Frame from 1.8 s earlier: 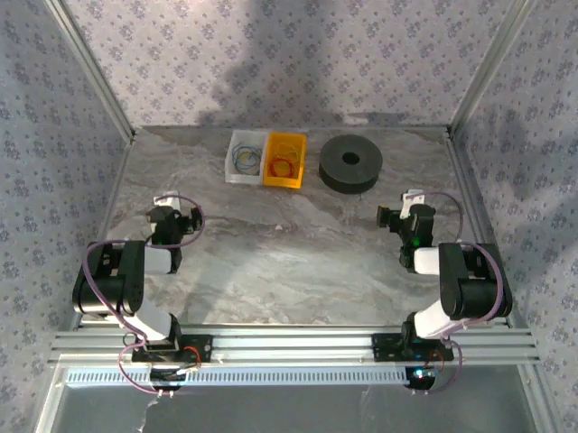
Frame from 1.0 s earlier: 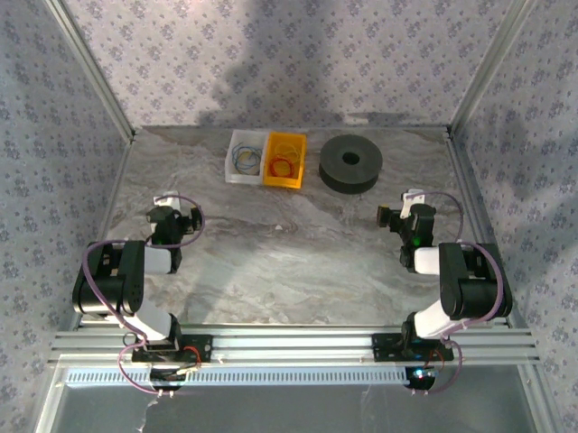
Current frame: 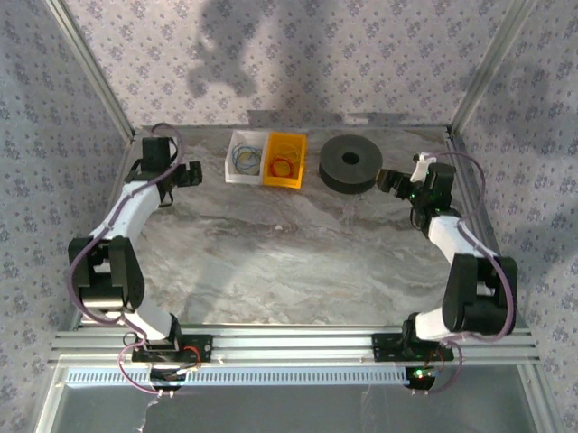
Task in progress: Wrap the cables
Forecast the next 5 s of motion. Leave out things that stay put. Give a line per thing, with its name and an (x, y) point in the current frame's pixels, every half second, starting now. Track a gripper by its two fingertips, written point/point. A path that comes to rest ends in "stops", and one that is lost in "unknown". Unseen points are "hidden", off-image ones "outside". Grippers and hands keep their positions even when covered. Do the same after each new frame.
dark grey spool: (350, 163) (350, 161) (349, 160) (358, 168) (336, 204) (305, 227) (298, 230) stops
robot's left gripper: (162, 175)/(194, 172) (189, 210)/(220, 210) (186, 217)/(218, 217) stops
robot's right gripper: (382, 172)/(410, 178) (371, 169)/(380, 182) (364, 161)/(369, 170) (373, 155)/(374, 155) (352, 186)/(353, 187) (310, 220)/(311, 220) (314, 221)/(315, 222) (316, 226)/(323, 229) (317, 216)/(341, 221) (300, 164)/(325, 159) (270, 153)/(290, 147)

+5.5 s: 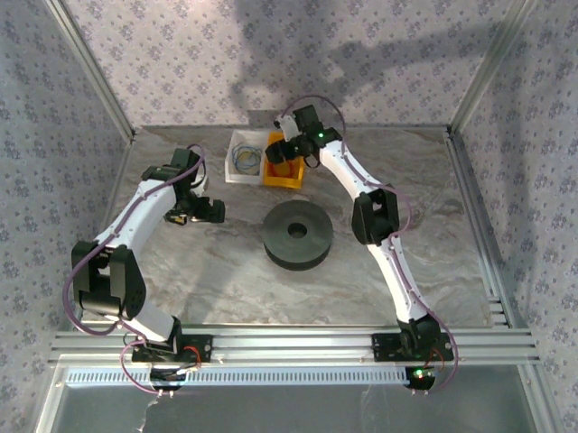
red cable: (281, 168) (281, 168) (281, 168) (281, 168) (280, 166) (280, 161) (284, 167) (286, 193) (286, 210) (285, 208) (284, 204)
robot's left gripper: (185, 218)/(217, 219) (185, 220)/(217, 220) (185, 219)/(217, 220) (185, 220)/(217, 221) (185, 221)/(217, 222) (185, 221)/(217, 222) (193, 217)/(224, 217) (229, 193)/(251, 189) (258, 200)/(269, 198) (265, 204)/(275, 203) (253, 207)/(267, 205)
robot's right gripper: (268, 155)/(283, 149) (273, 157)/(284, 151) (276, 157)/(284, 152) (278, 158)/(283, 155) (281, 154)/(282, 154) (279, 142)/(280, 141) (285, 149)/(285, 149) (289, 173)/(290, 173) (293, 189)/(293, 188) (288, 191)/(288, 191) (292, 187)/(292, 187)

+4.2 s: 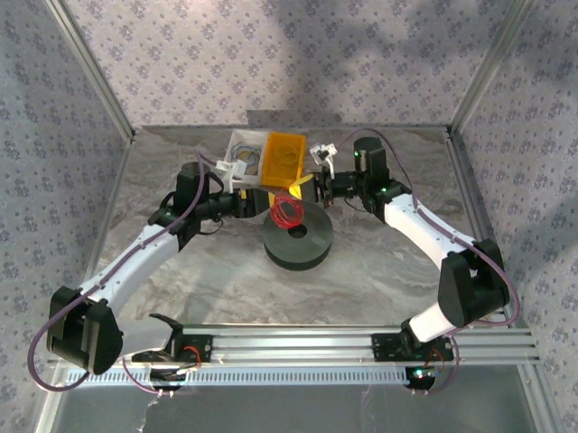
red cable: (286, 211) (285, 207) (283, 202) (282, 198) (280, 196) (278, 194) (275, 192) (278, 191) (271, 195) (250, 205) (249, 194)
robot's left gripper: (263, 199)/(274, 199) (264, 208)/(273, 206) (248, 207)/(262, 206) (259, 208)/(269, 209) (263, 203)/(271, 204) (264, 197)/(270, 198) (266, 195)/(266, 195) (254, 201)/(255, 201) (240, 207)/(240, 207) (224, 199)/(224, 199) (221, 190)/(221, 190)
robot's right gripper: (290, 190)/(290, 190) (289, 189)/(289, 189) (296, 183)/(297, 183) (290, 176)/(290, 176) (288, 171)/(288, 171) (283, 174)/(283, 174) (282, 177)/(282, 176) (300, 172)/(300, 172) (335, 165)/(335, 165) (360, 163)/(360, 163) (348, 166)/(355, 166)

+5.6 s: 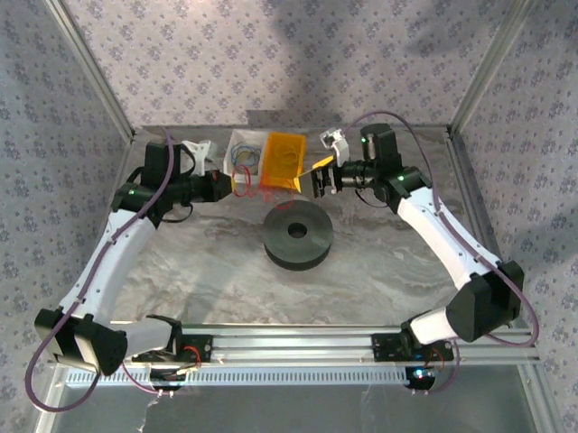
red cable: (261, 189) (263, 193) (265, 191) (273, 185) (288, 180) (306, 184) (323, 189) (322, 185) (310, 184) (309, 189) (307, 195)
robot's left gripper: (233, 184)/(233, 184) (236, 189)/(236, 189) (240, 188)/(240, 188) (241, 186)/(241, 186) (225, 185)/(226, 185) (217, 191)/(217, 191) (200, 198)/(200, 198) (219, 186)/(219, 186) (176, 178)/(176, 178) (165, 180)/(165, 180) (144, 182)/(144, 181)
robot's right gripper: (295, 181)/(313, 169) (286, 195)/(300, 179) (281, 190)/(293, 176) (291, 172)/(291, 172) (359, 159)/(359, 159) (429, 164)/(429, 164) (454, 166)/(455, 166) (436, 165)/(437, 165) (455, 186)/(456, 186) (463, 199)/(463, 200) (472, 201)/(472, 202)

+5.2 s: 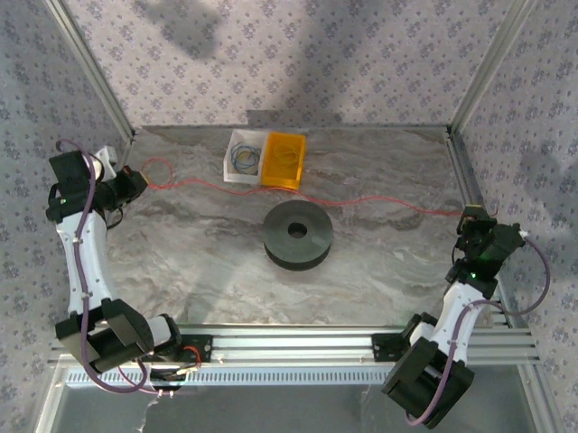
red cable: (307, 197) (291, 194) (275, 182) (275, 173) (279, 170) (284, 173) (289, 177) (290, 181) (290, 185) (292, 188) (295, 191)
robot's left gripper: (143, 181)/(143, 181) (151, 174)/(152, 174) (158, 167)/(158, 166) (171, 162)/(171, 162) (179, 163)/(179, 163) (186, 164)/(186, 164) (187, 162)/(188, 162) (189, 162)/(189, 162) (183, 160)/(183, 160) (172, 164)/(183, 159) (175, 168)/(181, 164)
robot's right gripper: (470, 206)/(470, 207) (462, 201)/(461, 202) (432, 170)/(442, 191) (330, 176)/(357, 171) (235, 180)/(252, 154) (202, 191)/(206, 163) (207, 181)/(213, 158) (213, 177)/(217, 164) (214, 172)/(214, 171) (220, 172)/(220, 171) (215, 185)/(216, 184)

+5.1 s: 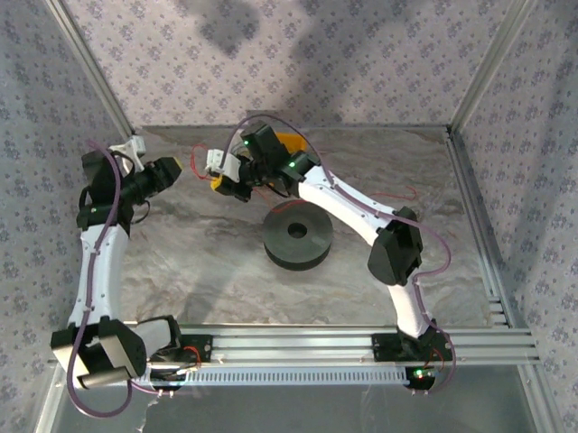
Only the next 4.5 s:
robot's left gripper: (173, 168)/(180, 163) (193, 154)/(202, 152) (202, 154)/(207, 153) (203, 152)/(203, 152) (198, 154)/(198, 154) (181, 166)/(181, 166) (171, 175)/(171, 175) (164, 171)/(168, 172) (158, 181)/(178, 179) (168, 162)/(179, 156)
robot's right gripper: (214, 186)/(214, 185) (211, 186)/(211, 184) (209, 188)/(209, 187) (209, 188)/(209, 187) (214, 186)/(214, 185) (221, 181)/(221, 180) (236, 166)/(237, 165) (236, 162)/(236, 161) (230, 152)/(230, 151) (225, 152)/(225, 151)

